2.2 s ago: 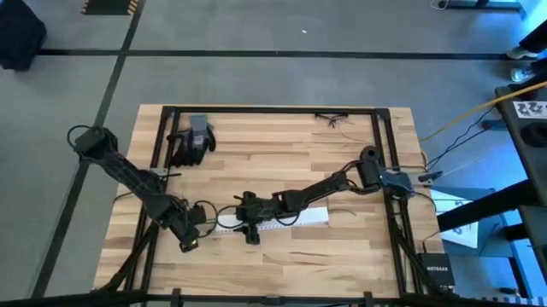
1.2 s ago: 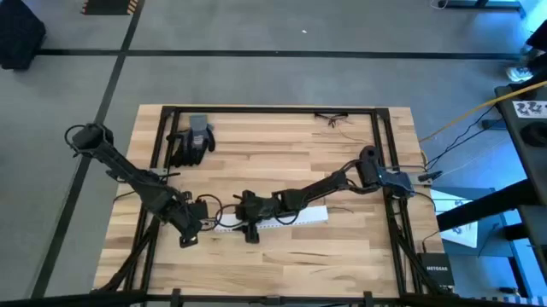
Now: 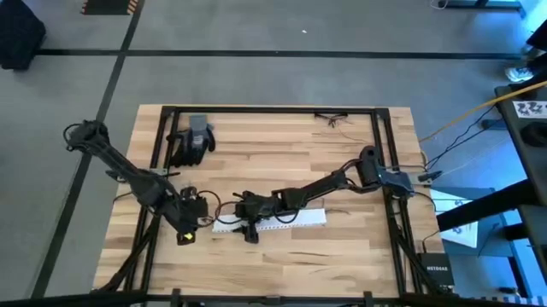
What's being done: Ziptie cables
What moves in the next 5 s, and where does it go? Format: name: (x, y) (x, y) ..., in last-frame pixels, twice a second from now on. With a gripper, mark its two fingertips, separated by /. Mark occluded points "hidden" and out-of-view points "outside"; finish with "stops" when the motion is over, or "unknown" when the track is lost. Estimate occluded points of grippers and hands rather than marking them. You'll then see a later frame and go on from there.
white slotted cable duct: (269, 220) (269, 223) (269, 223) (272, 221) (277, 219) (278, 217) (276, 215) (274, 213) (276, 210) stops
black cable bundle: (244, 223) (244, 225) (244, 225) (247, 223) (252, 220) (253, 218) (251, 215) stops
black zip tie: (202, 222) (204, 223) (205, 223) hidden hidden hidden hidden (206, 210) (206, 208) (207, 209) (208, 212)
left gripper: (203, 218)/(203, 223) (205, 217)/(205, 221) (206, 214)/(207, 217) (212, 208)/(214, 211) (217, 204)/(219, 207) (218, 203)/(219, 206) (215, 204)/(216, 208) (210, 207)/(211, 211) (208, 206)/(208, 209) (208, 207)/(208, 210) (208, 210)/(208, 213)
right gripper: (234, 214)/(234, 231) (221, 209)/(220, 228) (215, 207)/(214, 224) (213, 211)/(212, 226) (212, 209)/(211, 222) (212, 208)/(210, 218) (210, 208)/(209, 214) stops

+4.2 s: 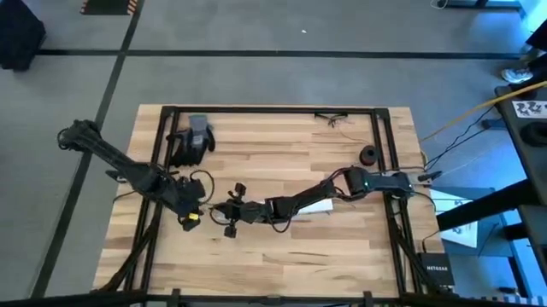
white slotted cable duct: (277, 209) (277, 208) (278, 208) (277, 206) (275, 203) (276, 200) (279, 199) (281, 198) stops
black zip tie: (207, 207) (208, 211) (209, 214) (209, 219) (207, 213) (203, 211) (202, 212) (202, 214) (208, 219) (211, 220) (212, 221)
left gripper: (208, 205)/(208, 208) (208, 208)/(208, 211) (208, 212)/(208, 215) (208, 214)/(209, 217) (205, 213)/(206, 215) (199, 214)/(201, 216) (197, 217)/(199, 220) (195, 221)/(198, 224) (202, 222)/(204, 225) (206, 221)/(209, 224) (209, 221)/(211, 223)
right gripper: (211, 206)/(211, 209) (211, 208)/(211, 212) (212, 211)/(212, 214) (210, 219)/(210, 222) (211, 209)/(211, 212) (212, 201)/(212, 204) (212, 200)/(212, 203) (211, 200)/(211, 204) (215, 209)/(215, 212) stops

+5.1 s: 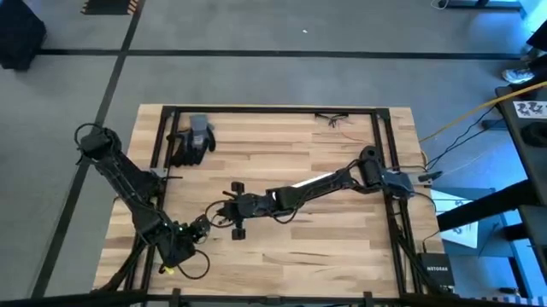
black cable bundle: (260, 212) (262, 214) (264, 216) (266, 218) (265, 222) stops
black zip tie: (213, 221) (216, 229) (219, 237) (222, 245) (224, 255) (225, 262) (224, 263) (223, 263) (223, 263) (224, 263) (228, 260)
left gripper: (209, 221)/(212, 223) (210, 226)/(214, 233) (211, 231)/(216, 242) (211, 235)/(218, 251) (221, 254)/(220, 268) (228, 268)/(221, 280) (229, 267)/(222, 279) (231, 264)/(225, 275) (234, 260)/(230, 273) (235, 258)/(232, 271) (232, 255)/(228, 269)
right gripper: (216, 211)/(216, 215) (214, 211)/(216, 219) (211, 212)/(216, 224) (209, 213)/(215, 229) (208, 213)/(215, 229) (210, 212)/(217, 227) (219, 215)/(222, 231) (229, 245)/(230, 262) (224, 252)/(225, 267) (219, 256)/(220, 264) (218, 258)/(219, 262)

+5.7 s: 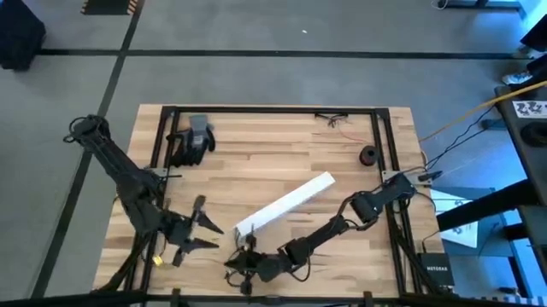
black zip tie: (238, 253) (231, 254) (212, 254) (198, 241) (209, 252) (206, 252) (205, 251) (203, 249) (207, 250) (218, 253) (222, 253)
left gripper: (224, 234)/(219, 246) (216, 244)/(210, 257) (202, 258)/(197, 269) (205, 255)/(201, 268) (220, 238)/(219, 252) (221, 234)/(220, 246) (209, 245)/(209, 256) (207, 260)/(206, 271) (220, 261)/(217, 270) (226, 249)/(223, 258) (226, 241)/(225, 245)
right gripper: (224, 263)/(225, 265) (217, 263)/(218, 265) (210, 240)/(212, 255) (222, 229)/(226, 247) (225, 221)/(233, 241) (239, 198)/(248, 217) (265, 194)/(272, 213) (283, 193)/(288, 211) stops

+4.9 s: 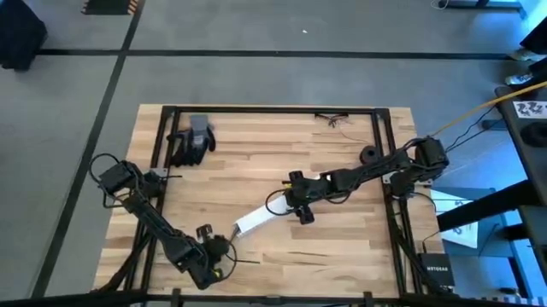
black cable bundle: (262, 222) (265, 213) (265, 211) (266, 213) (265, 215) stops
black zip tie: (220, 254) (226, 250) (225, 248) (223, 247) (216, 241) (214, 237) (215, 231) (214, 229) (218, 227) (217, 227) hidden
left gripper: (226, 244)/(224, 248) (228, 232)/(230, 236) (229, 229)/(231, 233) (229, 229)/(231, 232) (232, 227)/(234, 230) (235, 224)/(238, 227) (235, 220)/(239, 226) (227, 217)/(234, 228) (219, 219)/(226, 233) (226, 219)/(232, 232) (230, 219)/(235, 229)
right gripper: (285, 194)/(291, 209) (283, 192)/(289, 207) (279, 190)/(285, 206) (284, 191)/(291, 207) (280, 196)/(287, 212) (279, 201)/(285, 217) stops

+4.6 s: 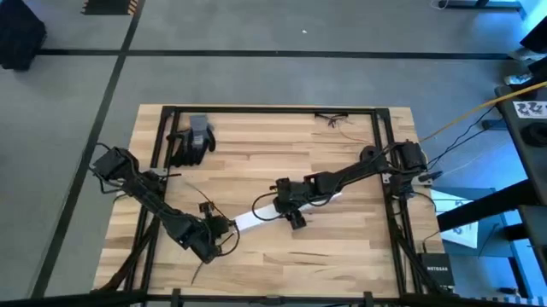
black zip tie: (217, 228) hidden hidden hidden (203, 229) (208, 229) (214, 225) (216, 222) (217, 219) (218, 216) (218, 213)
left gripper: (228, 219)/(234, 231) (231, 219)/(235, 228) (233, 219)/(236, 225) (232, 220)/(235, 225) (228, 220)/(229, 225) (223, 222)/(224, 226) (223, 221)/(225, 225) (225, 219)/(227, 223) (226, 217)/(228, 222) stops

